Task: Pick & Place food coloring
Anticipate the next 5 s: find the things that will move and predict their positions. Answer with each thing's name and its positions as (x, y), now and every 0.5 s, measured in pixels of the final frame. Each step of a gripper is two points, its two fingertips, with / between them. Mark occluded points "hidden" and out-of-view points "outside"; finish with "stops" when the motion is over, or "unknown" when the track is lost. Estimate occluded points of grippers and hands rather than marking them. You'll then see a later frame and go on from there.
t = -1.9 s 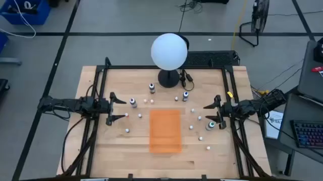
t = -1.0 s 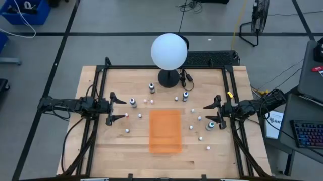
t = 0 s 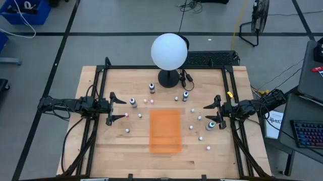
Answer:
robot's right gripper: (205, 116)/(203, 108) (205, 116)/(203, 108) (206, 113)/(205, 106) (205, 108)/(205, 101) (199, 123)/(197, 116) (207, 148)/(210, 142) (208, 149)/(212, 143) (207, 150)/(211, 144) (206, 151)/(210, 144) stops

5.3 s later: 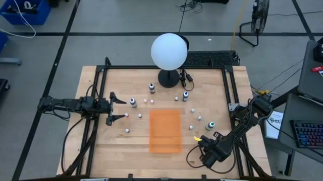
robot's right gripper: (206, 149)/(207, 147) (190, 153)/(190, 151) (167, 132)/(167, 129) (172, 137)/(172, 135) (173, 139)/(173, 136) (173, 141)/(173, 137) (172, 142)/(172, 135) (188, 140)/(190, 133) (200, 143)/(202, 136) (201, 140)/(203, 134) (201, 140)/(202, 134)

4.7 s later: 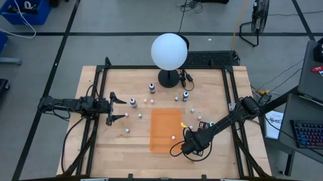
robot's right gripper: (200, 141)/(201, 134) (200, 141)/(201, 135) (199, 141)/(200, 136) (198, 140)/(199, 136) (198, 139)/(199, 137) (191, 140)/(191, 138) (172, 128)/(171, 126) (169, 117)/(169, 115) (172, 121)/(172, 120) (172, 122)/(172, 120) (172, 125)/(172, 120)

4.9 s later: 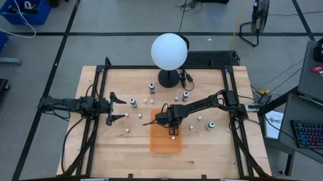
robot's right gripper: (171, 124)/(171, 120) (172, 123)/(173, 118) (179, 124)/(180, 119) (192, 130)/(194, 125) (190, 128)/(192, 122) (189, 129)/(191, 122) (189, 130)/(191, 124) (189, 130)/(190, 124) (190, 128)/(190, 126) (187, 128)/(188, 126) (180, 124)/(180, 122)

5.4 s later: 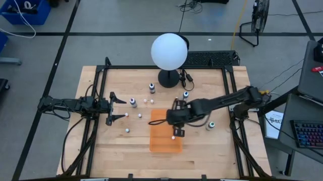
robot's right gripper: (172, 121)/(173, 119) (171, 120)/(171, 118) (173, 122)/(173, 121) (172, 125)/(172, 121) (172, 125)/(173, 118) (191, 117)/(194, 110) (201, 116)/(204, 111) (198, 119)/(201, 114) stops

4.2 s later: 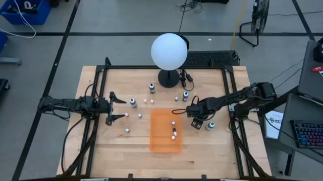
robot's right gripper: (196, 120)/(199, 114) (197, 120)/(199, 114) (196, 120)/(199, 115) (196, 120)/(199, 115) (196, 120)/(199, 115) (195, 120)/(198, 115) (195, 120)/(198, 115) (196, 118)/(197, 117) (187, 125)/(188, 123) (174, 118)/(175, 116) (170, 117)/(170, 116)

